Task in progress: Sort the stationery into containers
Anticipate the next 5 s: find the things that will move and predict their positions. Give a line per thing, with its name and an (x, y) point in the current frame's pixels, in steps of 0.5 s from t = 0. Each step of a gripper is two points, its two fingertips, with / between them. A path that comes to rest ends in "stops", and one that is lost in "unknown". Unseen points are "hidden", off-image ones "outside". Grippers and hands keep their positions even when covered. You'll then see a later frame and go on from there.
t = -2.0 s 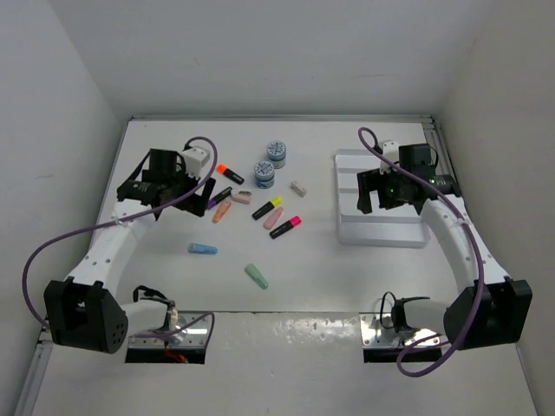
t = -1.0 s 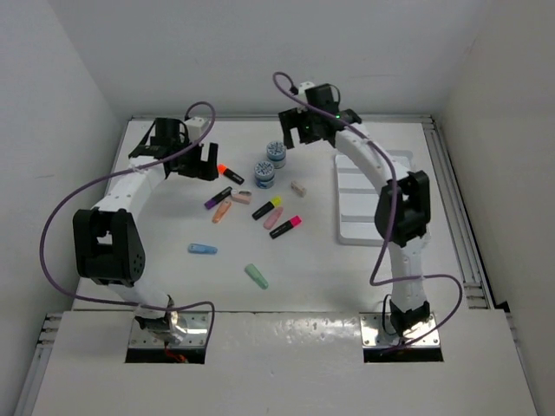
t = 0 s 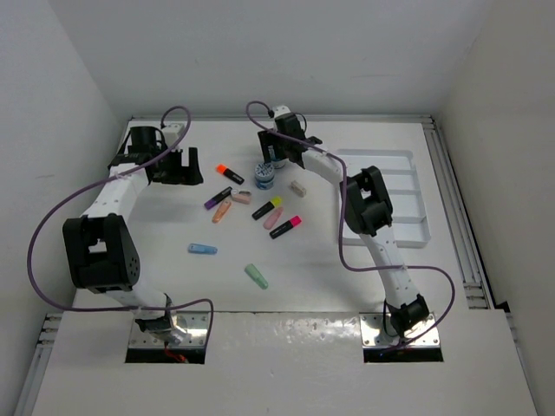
blue-and-white round jar: (278, 156) (279, 157) (353, 112) (389, 140) (396, 153) (398, 156) stops
blue-and-white round jar: (265, 174) (265, 174) (265, 174) (265, 174) (265, 174) (265, 174) (265, 174) (265, 174) (265, 174) (286, 164) (306, 170)
robot's left gripper: (176, 178)/(202, 180) (175, 179)/(200, 180) (186, 173)/(210, 177) (193, 176)/(217, 180) (198, 178)/(221, 183) (200, 174)/(224, 179) (222, 165)/(244, 174) (260, 161)/(279, 175) (258, 167)/(273, 177) (281, 150)/(295, 159) (301, 172)/(318, 185)
robot's right gripper: (267, 154)/(290, 147) (272, 154)/(289, 148) (347, 103)/(368, 102) (393, 138)/(412, 141) (391, 146)/(409, 149) (393, 153)/(411, 154) (388, 151)/(414, 155) (390, 129)/(418, 135) (376, 149)/(403, 154) (367, 156)/(394, 158) (357, 159)/(384, 160)

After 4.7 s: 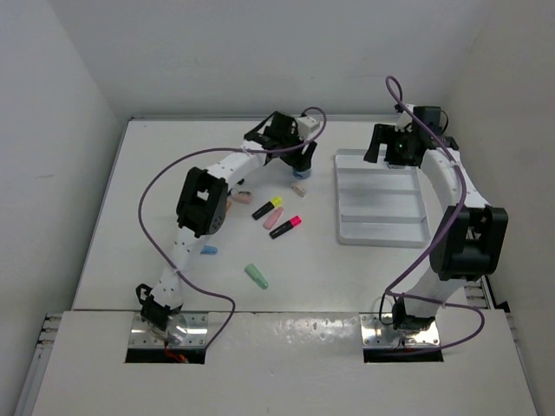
blue-and-white round jar: (302, 166) (309, 172) (314, 176) (314, 176) (325, 162) (347, 146) (357, 149) (356, 155) stops
robot's left gripper: (296, 156)/(310, 167) (281, 163)/(301, 172) (205, 120)/(230, 125) (202, 151)/(224, 150) (201, 152)/(223, 151) (202, 150)/(224, 149) (199, 150)/(221, 151) (199, 160)/(222, 162) (201, 170)/(222, 177) (201, 183)/(219, 191) (202, 191)/(216, 198)
robot's right gripper: (365, 158)/(392, 161) (348, 158)/(375, 158) (307, 170)/(332, 163) (309, 176)/(328, 169) (314, 171)/(330, 166) (352, 137)/(369, 134) (354, 147)/(371, 144) (353, 157)/(370, 154) (353, 156)/(370, 154) (351, 151)/(372, 149) (349, 152)/(369, 150)

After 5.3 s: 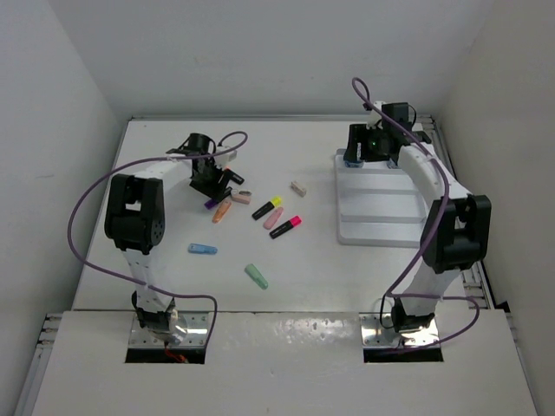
black highlighter with purple cap: (218, 198) (215, 194) (216, 182) (232, 144) (241, 146) (292, 149) (347, 152) (381, 163) (393, 175) stops
robot's left gripper: (208, 193)/(221, 200) (209, 198)/(216, 201) (209, 187)/(216, 189) (230, 152)/(237, 154) (238, 151)/(245, 153) (242, 154)/(249, 156) (223, 145)/(243, 151) (217, 151)/(237, 155) (210, 145)/(233, 146) (220, 171)/(241, 167) (219, 179)/(239, 175)
robot's right gripper: (346, 158)/(366, 157) (333, 172)/(351, 175) (303, 153)/(318, 157) (256, 137)/(271, 142) (246, 141)/(256, 142) (246, 139)/(250, 140) (323, 140)/(326, 139) (385, 159)/(386, 157) (387, 178)/(392, 167) (385, 175)/(397, 159) (376, 166)/(390, 151)

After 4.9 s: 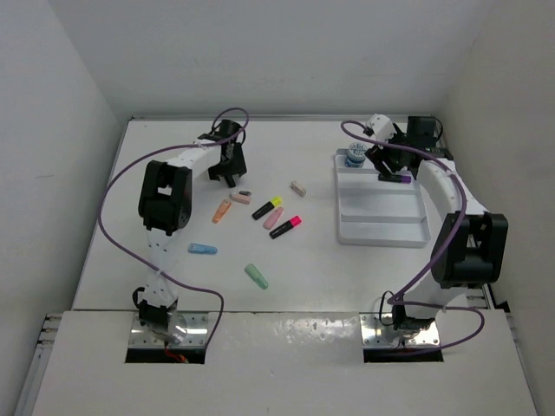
black highlighter with orange cap: (227, 174) (227, 176) (245, 166) (266, 154) (272, 159) (289, 161) (370, 166) (370, 170) (365, 175) (359, 183) (359, 183)
robot's left gripper: (219, 179)/(239, 175) (224, 180)/(232, 179) (241, 159)/(247, 160) (263, 154)/(270, 158) (269, 159)/(275, 163) (267, 159)/(278, 165) (230, 157)/(256, 163) (222, 164)/(248, 168) (220, 166)/(246, 169) (263, 198)/(278, 210) (271, 231)/(279, 240)
robot's right gripper: (377, 166)/(391, 151) (365, 169)/(379, 155) (328, 148)/(346, 146) (289, 135)/(306, 143) (274, 142)/(287, 147) (281, 147)/(284, 148) (380, 161)/(382, 163) (380, 174)/(382, 177) (372, 169)/(375, 175) (367, 162)/(375, 180) (376, 152)/(388, 161)

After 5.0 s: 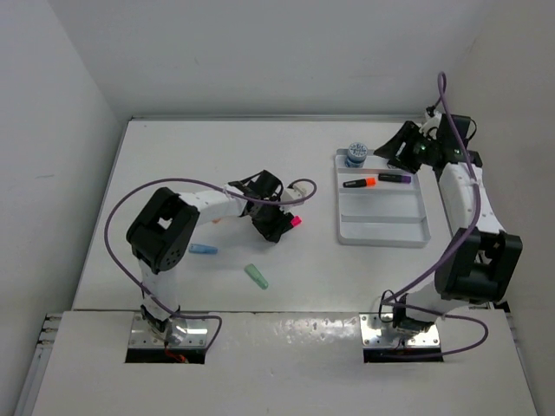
black highlighter with pink cap: (285, 227) (287, 226) (291, 230) (297, 232) (298, 232) (298, 231) hidden hidden (355, 174) stops
robot's left gripper: (271, 232)/(279, 241) (279, 227)/(284, 233) (280, 237)/(283, 241) (291, 234)/(294, 237) (293, 235)/(295, 236) (293, 234)/(295, 234) (281, 216)/(289, 218) (243, 180)/(257, 180) (241, 178)/(255, 180) (239, 180)/(253, 184) (263, 206)/(270, 213)
robot's right gripper: (375, 153)/(388, 161) (365, 172)/(381, 169) (351, 203)/(358, 190) (318, 242)/(314, 224) (311, 240)/(304, 224) (304, 236)/(299, 225) (311, 218)/(310, 215) (356, 186)/(355, 182) (356, 175)/(356, 171) (359, 180)/(358, 167) (360, 162)/(364, 147)

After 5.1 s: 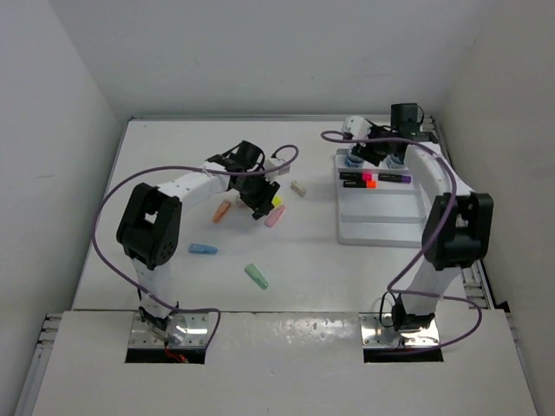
black highlighter with yellow cap: (266, 208) (266, 208) (268, 205) (282, 200) (288, 206) hidden hidden hidden (394, 183) (394, 185) hidden
robot's left gripper: (261, 206)/(268, 213) (255, 210)/(262, 216) (258, 208)/(263, 213) (272, 207)/(276, 210) (279, 213)/(282, 214) (280, 214)/(284, 215) (259, 188)/(270, 193) (256, 191)/(270, 196) (254, 187)/(269, 192) (247, 183)/(267, 191) (228, 206)/(242, 221)
robot's right gripper: (360, 156)/(365, 141) (345, 178)/(353, 162) (336, 193)/(341, 176) (312, 210)/(310, 191) (299, 218)/(292, 199) (293, 208)/(292, 206) (358, 181)/(357, 177) (391, 182)/(391, 179) (399, 181)/(398, 177) (400, 182)/(399, 168) (364, 193)/(370, 179)

